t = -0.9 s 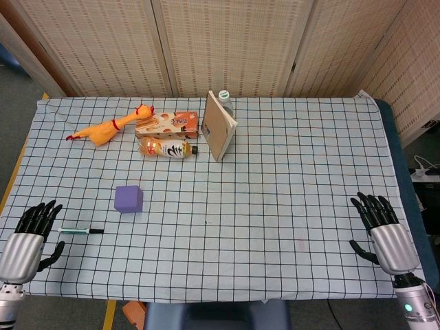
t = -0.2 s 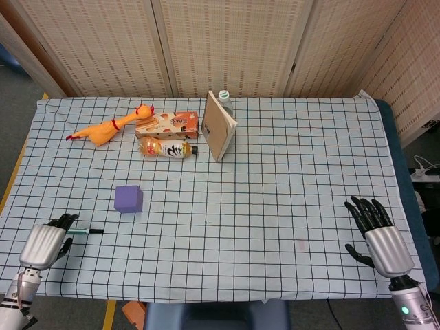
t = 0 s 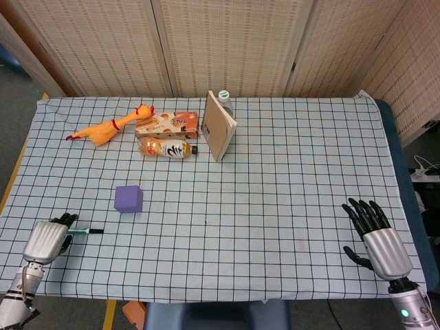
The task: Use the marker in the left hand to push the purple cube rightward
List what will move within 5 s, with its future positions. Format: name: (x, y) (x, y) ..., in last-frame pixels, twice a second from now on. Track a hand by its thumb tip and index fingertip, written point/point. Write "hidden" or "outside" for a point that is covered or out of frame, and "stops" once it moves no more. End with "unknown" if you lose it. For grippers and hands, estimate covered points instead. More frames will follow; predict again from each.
green and white marker with black cap: (81, 231) (81, 231) (81, 231) (81, 227) (78, 216) (80, 206) (94, 200) (112, 197) (135, 199) (151, 202) (169, 204)
purple cube: (129, 199) (129, 199) (129, 199) (129, 199) (129, 199) (129, 199) (134, 199) (147, 200) (169, 204) (184, 206) (201, 206)
left robot hand: (71, 236)/(77, 215) (74, 235)/(80, 219) (76, 234)/(82, 222) (76, 230)/(80, 218) (73, 220)/(76, 207) (76, 210)/(80, 197) (91, 203)/(96, 191) (110, 200)/(115, 187) (132, 202)/(138, 190) (147, 204)/(155, 193) (165, 206)/(173, 196)
right robot hand: (344, 247)/(343, 205) (344, 250)/(341, 207) (344, 250)/(340, 207) (343, 251)/(339, 208) (342, 252)/(339, 210) (343, 252)/(339, 209) (344, 250)/(340, 208) (346, 250)/(343, 207) (349, 250)/(346, 207) (351, 250)/(350, 207) (355, 250)/(355, 206)

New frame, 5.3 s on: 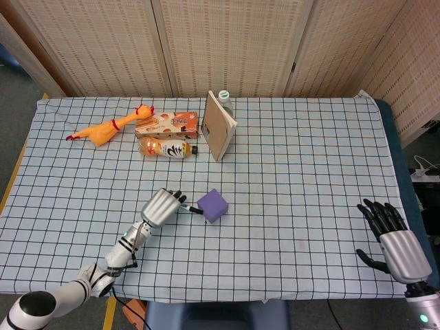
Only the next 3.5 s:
green and white marker with black cap: (182, 206) (197, 204) (208, 200) (223, 201) (216, 197) (175, 197) (129, 204) (111, 209)
purple cube: (212, 206) (223, 201) (232, 196) (241, 193) stops
left robot hand: (177, 208)/(186, 197) (192, 206)/(201, 196) (205, 203)/(213, 192) (220, 202)/(228, 192) (212, 199)/(221, 189) (170, 199)/(178, 188) (124, 207)/(131, 196) (107, 213)/(115, 197)
right robot hand: (357, 250)/(357, 205) (364, 248)/(366, 203) (372, 246)/(378, 200) (375, 244)/(382, 198) (372, 246)/(378, 200) (364, 250)/(366, 204) (354, 253)/(353, 209) (351, 254)/(349, 210)

